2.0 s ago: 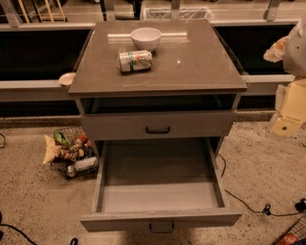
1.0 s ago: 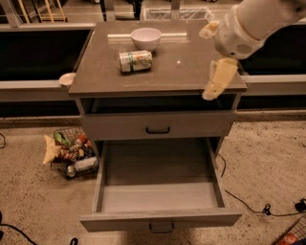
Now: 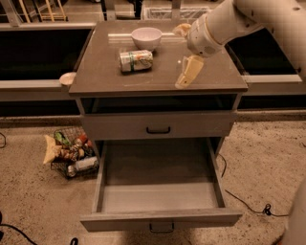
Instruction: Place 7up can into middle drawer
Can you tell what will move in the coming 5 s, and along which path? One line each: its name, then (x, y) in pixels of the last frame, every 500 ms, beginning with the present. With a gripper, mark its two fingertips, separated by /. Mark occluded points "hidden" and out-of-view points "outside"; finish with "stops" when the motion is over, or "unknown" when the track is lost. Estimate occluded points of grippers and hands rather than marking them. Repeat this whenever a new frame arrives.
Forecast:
silver and green 7up can: (135, 61) (135, 61) (135, 61) (135, 61) (135, 61) (135, 61) (135, 61) (131, 62) (131, 61) (126, 58) (119, 52)
robot gripper with yellow fingers: (178, 87)/(173, 32) (164, 82)/(167, 31) (152, 77)/(163, 31) (149, 75)/(162, 30) (140, 71)/(154, 27) (131, 72)/(147, 32) (127, 75)/(144, 38) (128, 70)/(137, 51) (127, 67)/(134, 55) (123, 64)/(130, 51) (118, 60)/(125, 44)

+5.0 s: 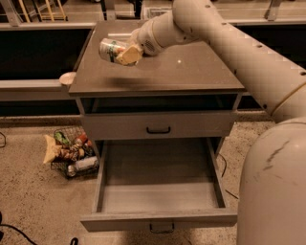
silver and green 7up can: (119, 52) (116, 55) (111, 56) (107, 64) (105, 81) (112, 100) (119, 118) (129, 145) (131, 151) (137, 159) (146, 168)
robot gripper with yellow fingers: (118, 60)/(125, 44) (116, 63)/(123, 46) (111, 64)/(118, 46) (106, 75)/(115, 54) (102, 94)/(113, 73) (110, 111)/(119, 90) (117, 128)/(126, 108) (126, 155)/(136, 136) (129, 160)/(139, 143) (134, 167)/(144, 151) (144, 175)/(153, 162)

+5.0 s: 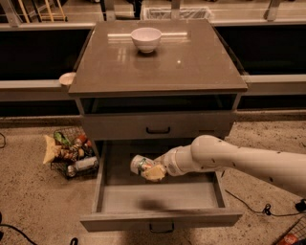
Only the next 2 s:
silver and green 7up can: (146, 168) (150, 175) (152, 180) (154, 183) (156, 183)
robot gripper with yellow fingers: (144, 175)/(153, 162) (147, 181)/(155, 169) (148, 187)/(156, 175) (149, 188)/(158, 177) (151, 188)/(158, 177)

